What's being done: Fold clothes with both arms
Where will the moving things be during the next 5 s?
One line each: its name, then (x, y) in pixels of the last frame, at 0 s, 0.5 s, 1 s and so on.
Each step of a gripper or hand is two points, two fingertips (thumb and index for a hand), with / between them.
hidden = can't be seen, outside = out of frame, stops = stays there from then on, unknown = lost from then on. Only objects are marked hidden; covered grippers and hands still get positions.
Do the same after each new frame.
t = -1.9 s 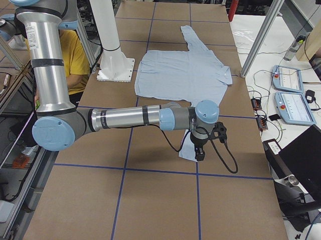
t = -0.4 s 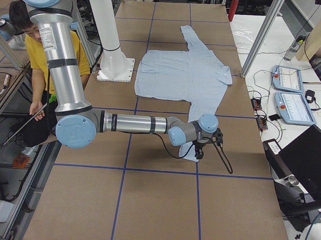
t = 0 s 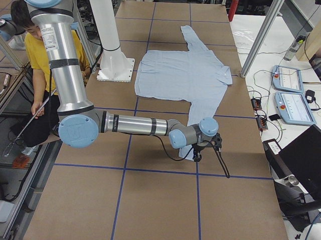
green-handled grabber stick: (34, 116) (42, 112) (50, 108) (54, 106) (54, 106) (55, 108) (55, 111) (52, 113) (49, 115) (47, 116) (47, 116)
hand on the left: (33, 114)/(37, 119) (42, 112)/(43, 117) (51, 110)/(49, 115) (57, 109)/(53, 115) (58, 110)/(55, 116) (58, 109)/(54, 115) (56, 108)/(52, 114) (53, 107)/(49, 112) (51, 105)/(46, 110) (49, 104)/(44, 108) (49, 103)/(44, 108)
hand on the right: outside outside outside (53, 86)/(51, 92) (53, 88)/(50, 94) (55, 91)/(52, 98) (56, 96)/(54, 104) (53, 99)/(51, 106) (51, 101)/(49, 107) stops
robot's right gripper: (193, 145)/(194, 158) (196, 148)/(198, 161) (195, 151)/(196, 163) (194, 153)/(194, 162) (198, 151)/(198, 154) (203, 135)/(203, 136) (200, 104)/(200, 104) (202, 80)/(202, 80) (207, 64)/(207, 64) (205, 59)/(205, 60) (203, 58)/(203, 58)

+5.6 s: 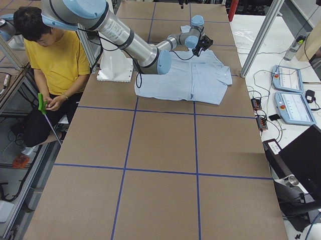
green-handled grabber stick: (46, 116) (45, 118) (44, 118) (43, 119) (42, 120) (41, 120) (40, 120) (39, 128) stops
hand on the left: (49, 102)/(45, 107) (43, 104)/(48, 107) (41, 103)/(46, 107) (39, 103)/(43, 108) (37, 103)/(41, 108) (35, 103)/(39, 108) (34, 103)/(38, 108) (31, 111)/(35, 116) (29, 111)/(34, 116) (27, 110)/(32, 116) (25, 110)/(31, 117)
hand on the right: (50, 103)/(47, 109) (62, 111)/(63, 116) (63, 111)/(63, 116) (63, 111)/(63, 116) (63, 111)/(63, 116) (63, 111)/(63, 116) stops
robot's left gripper: (187, 5)/(183, 9) (187, 12)/(183, 16) (189, 17)/(187, 20) (188, 22)/(187, 24) (187, 23)/(186, 26) (187, 24)/(186, 26) (187, 26)/(186, 28) (186, 28)/(186, 28) (191, 27)/(191, 27) (192, 32)/(192, 32) (191, 50)/(191, 50)
robot's right gripper: (203, 51)/(198, 56) (201, 49)/(194, 57) (199, 53)/(192, 62) (200, 62)/(194, 72) (200, 66)/(194, 76) (199, 68)/(193, 78) (198, 68)/(193, 78) (198, 68)/(192, 78) (197, 70)/(191, 80) (195, 75)/(190, 85) (194, 81)/(189, 91)

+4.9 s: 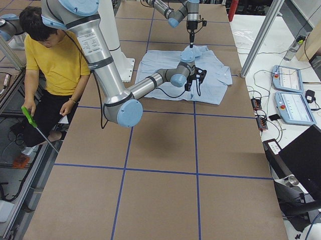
green-handled grabber stick: (38, 129) (38, 129) (38, 130) (41, 130) (44, 131) (44, 132) (44, 132) (47, 130) (50, 128) (52, 126) (52, 124)
hand on the left: (25, 110)/(31, 116) (24, 111)/(31, 117) (25, 112)/(32, 118) (29, 114)/(35, 120) (32, 117)/(38, 122) (34, 119)/(40, 124) (36, 119)/(41, 124) (42, 118)/(43, 123) (47, 117)/(46, 122) (50, 115)/(48, 120) (51, 113)/(48, 118)
robot's left gripper: (191, 47)/(191, 47) (198, 58)/(198, 58) (198, 65)/(198, 65) (190, 72)/(190, 72) (187, 73)/(188, 73) (182, 64)/(185, 63) (177, 56)/(180, 55) (177, 57)/(179, 57) stops
robot's right gripper: (194, 80)/(189, 90) (193, 88)/(188, 98) (191, 97)/(186, 108) (190, 99)/(186, 110) (189, 98)/(185, 110) (181, 89)/(176, 100) (160, 84)/(153, 93) (145, 88)/(138, 95) (141, 91)/(135, 97) (141, 93)/(138, 97) (140, 95)/(140, 95)

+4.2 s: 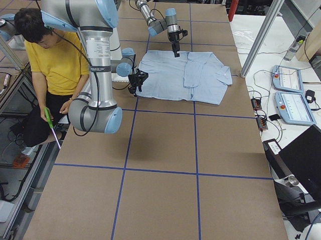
green-handled grabber stick: (52, 127) (52, 125) (52, 124) (52, 124) (52, 124) (49, 126) (44, 129) (41, 131) (41, 131) stops
hand on the left: (50, 116)/(47, 121) (51, 114)/(48, 119) (51, 113)/(48, 118) (51, 113)/(48, 119) (51, 113)/(48, 119) (45, 112)/(46, 119) (36, 111)/(42, 119) (31, 111)/(40, 119) (34, 112)/(41, 119) (37, 113)/(42, 119) (40, 113)/(43, 119)
robot's left gripper: (176, 57)/(178, 57) (176, 58)/(178, 57) (176, 57)/(178, 56) (168, 51)/(170, 52) (156, 49)/(157, 51) (151, 49)/(152, 52) (150, 49)/(151, 53) (149, 50)/(149, 53) (148, 52)/(148, 53) (147, 51)/(147, 51) (141, 48)/(141, 49)
robot's right gripper: (141, 92)/(136, 97) (141, 93)/(138, 97) (141, 94)/(141, 94) (141, 91)/(141, 91) (140, 91)/(140, 91) (139, 90)/(139, 90) (139, 89)/(139, 89) (139, 89)/(139, 90) (139, 90)/(139, 90) (139, 89)/(139, 89) (138, 87)/(138, 87)

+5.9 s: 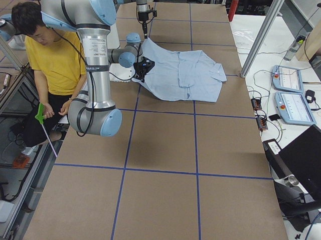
light blue shirt: (180, 74) (185, 74) (190, 75) (195, 75) (196, 75) stops
hand on the left: (42, 113)/(45, 119) (40, 114)/(45, 119) (38, 114)/(45, 119) (36, 115)/(45, 119) (35, 115)/(45, 119) (34, 115)/(44, 119) (33, 115)/(44, 119) (34, 115)/(44, 119) (35, 115)/(45, 119) (36, 115)/(45, 119) (37, 115)/(46, 119)
robot's left gripper: (146, 39)/(146, 39) (162, 36)/(162, 36) (177, 38)/(177, 38) (192, 42)/(192, 42) (199, 45)/(199, 45) (203, 47)/(203, 47) (204, 48)/(204, 48) (204, 49)/(204, 49) (204, 48)/(204, 49) (203, 46)/(204, 47) (202, 45)/(203, 46)
robot's right gripper: (143, 82)/(143, 82) (161, 76)/(161, 76) (180, 77)/(180, 77) (195, 83)/(195, 83) (208, 88)/(208, 88) (212, 91)/(212, 91) (214, 95)/(214, 95) (214, 97)/(214, 97) (216, 95)/(214, 98) (213, 86)/(207, 95) (192, 88)/(184, 96)

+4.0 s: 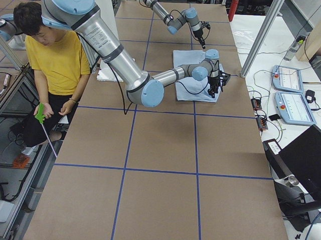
light blue shirt: (198, 76) (198, 76) (198, 76) (198, 76) (198, 76) (198, 76) (197, 76) (195, 76) (184, 81) (168, 86) (155, 88)
robot's left gripper: (204, 48)/(204, 49) (203, 46)/(204, 47) (202, 45)/(203, 46) (202, 44)/(203, 46) (201, 44)/(201, 45) (201, 44)/(201, 45) (201, 44)/(201, 45) (201, 43)/(201, 45) (200, 43)/(201, 44) (198, 44)/(199, 45) (188, 44)/(189, 45)
robot's right gripper: (216, 94)/(214, 98) (211, 86)/(205, 95) (191, 88)/(183, 96) (187, 91)/(179, 99) (186, 93)/(178, 101) (184, 95)/(177, 102) (180, 99)/(177, 102) (176, 97)/(176, 97) (155, 92)/(155, 92) (122, 82)/(122, 82) (109, 80)/(109, 80)

